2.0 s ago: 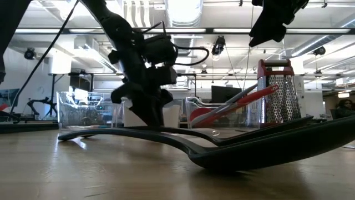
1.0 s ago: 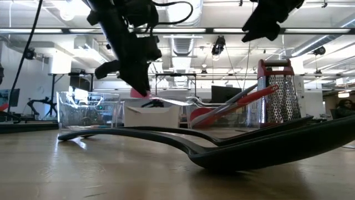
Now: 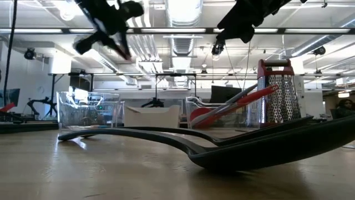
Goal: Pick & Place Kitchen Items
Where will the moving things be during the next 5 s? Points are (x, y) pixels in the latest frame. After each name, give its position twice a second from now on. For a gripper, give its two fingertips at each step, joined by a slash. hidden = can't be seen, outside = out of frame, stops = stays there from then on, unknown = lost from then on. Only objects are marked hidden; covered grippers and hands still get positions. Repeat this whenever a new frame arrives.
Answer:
clear spoon with pink handle: (125, 54) (108, 67) (96, 90) (94, 107) (94, 117) (92, 125) stops
robot's left gripper: (129, 56)/(127, 58) (105, 61)/(103, 61) (94, 79)/(92, 79) (91, 99)/(89, 98) (104, 105)/(97, 105) (108, 98)/(102, 98) (121, 69)/(119, 69) (148, 35)/(147, 34) (149, 46)/(148, 46) (150, 53)/(148, 53) (151, 52)/(149, 51)
robot's right gripper: (218, 28)/(217, 38) (217, 29)/(216, 39) (217, 30)/(216, 39) (218, 32)/(217, 40) (220, 35)/(218, 42) (220, 35)/(218, 43) (223, 38)/(223, 47) (247, 54)/(247, 62) (257, 53)/(257, 62) (301, 38)/(297, 53) (336, 48)/(327, 59)

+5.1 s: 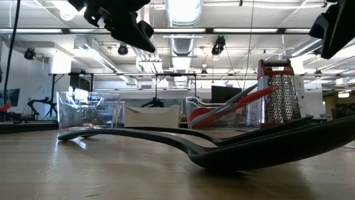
black serving spoon: (216, 135) (216, 135) (216, 135) (216, 135) (215, 135) (213, 135) (212, 82) (205, 26) (218, 13) (245, 12) (256, 9)
robot's left gripper: (152, 51)/(150, 50) (160, 76)/(156, 75) (175, 110)/(162, 108) (156, 133)/(142, 134) (132, 140)/(118, 142) (126, 141)/(118, 143) (156, 112)/(151, 112) (199, 25)/(197, 22) (226, 22)/(224, 19) (253, 16)/(253, 13) (264, 8)/(264, 4)
robot's right gripper: (335, 49)/(327, 57) (318, 29)/(314, 35) (308, 26)/(304, 31) (305, 28)/(302, 32) (301, 28)/(298, 32) (299, 29)/(297, 32) (312, 11)/(311, 14) (292, 4)/(292, 5) (270, 4)/(271, 6) outside/(265, 6) outside/(259, 2)

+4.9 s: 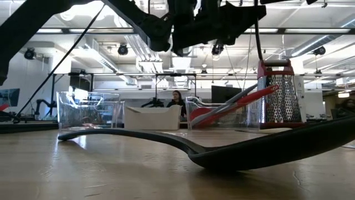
black serving spoon: (256, 9) (257, 8) (257, 8) (253, 16) (242, 41) (232, 73) (233, 77) (247, 84) (248, 85) (244, 96) (238, 101)
robot's left gripper: (264, 9)/(263, 6) (265, 7)/(265, 4) (260, 18)/(259, 13) (200, 47)/(200, 38) (171, 20)/(172, 10) (167, 18)/(167, 7) stops
robot's right gripper: outside/(260, 2) outside outside (247, 23)/(249, 23) (240, 58)/(241, 58) (242, 83)/(243, 83) (238, 86)/(239, 87) (253, 93)/(254, 93) (255, 95)/(256, 95) (253, 95)/(254, 95) (245, 94)/(247, 94)

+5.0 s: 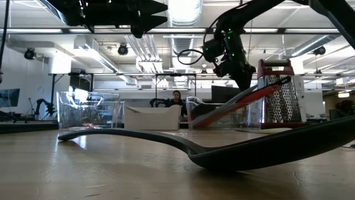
robot's left gripper: (167, 20)/(167, 8) (167, 20)/(167, 8) (167, 21)/(167, 10) (167, 21)/(167, 10) (167, 30)/(167, 19) (165, 42)/(163, 34) (165, 43)/(163, 34) (164, 45)/(162, 38) stops
robot's right gripper: (245, 94)/(247, 94) (240, 82)/(243, 82) (237, 40)/(240, 42) (252, 13)/(253, 16) outside (313, 31)/(312, 33) (303, 87)/(306, 87) (294, 93)/(300, 94) (276, 116)/(287, 118) (282, 136)/(293, 137) (290, 140)/(294, 140)

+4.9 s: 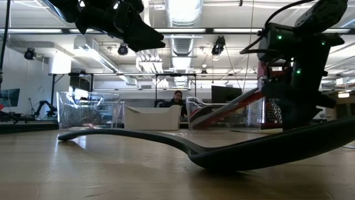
knife with cream handle: (270, 131) (275, 124) (256, 52) (231, 6) (230, 5) (230, 5) (229, 4) (208, 24) (168, 68) (155, 94) (154, 107)
robot's left gripper: (164, 46)/(163, 38) (164, 47)/(162, 39) (168, 47)/(168, 37) (199, 18)/(197, 2) outside outside outside (220, 11)/(220, 8) (171, 69)/(172, 69) (158, 96)/(158, 96) (149, 114)/(150, 115)
robot's right gripper: (288, 140)/(294, 140) (298, 126)/(301, 127) (257, 53)/(259, 55) (232, 14)/(234, 17) (232, 14)/(233, 17) (232, 14)/(233, 17) (231, 13)/(233, 16) (241, 2)/(244, 14) (245, 29)/(250, 39) (243, 35)/(248, 43) (243, 35)/(248, 43)

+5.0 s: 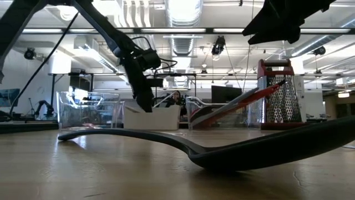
clear spoon with yellow handle: (155, 133) (155, 133) (155, 133) (155, 133) (155, 133) (155, 133) (155, 133) (155, 133) (153, 130) (157, 113) (141, 83)
robot's left gripper: (149, 114)/(150, 115) (150, 113)/(151, 116) (150, 90)/(152, 93) (147, 68)/(150, 65) (139, 88)/(143, 85) (131, 115)/(135, 115) (125, 132)/(127, 132) (129, 134)/(132, 136) (127, 148)/(128, 150) (137, 131)/(136, 131) (126, 77)/(124, 78)

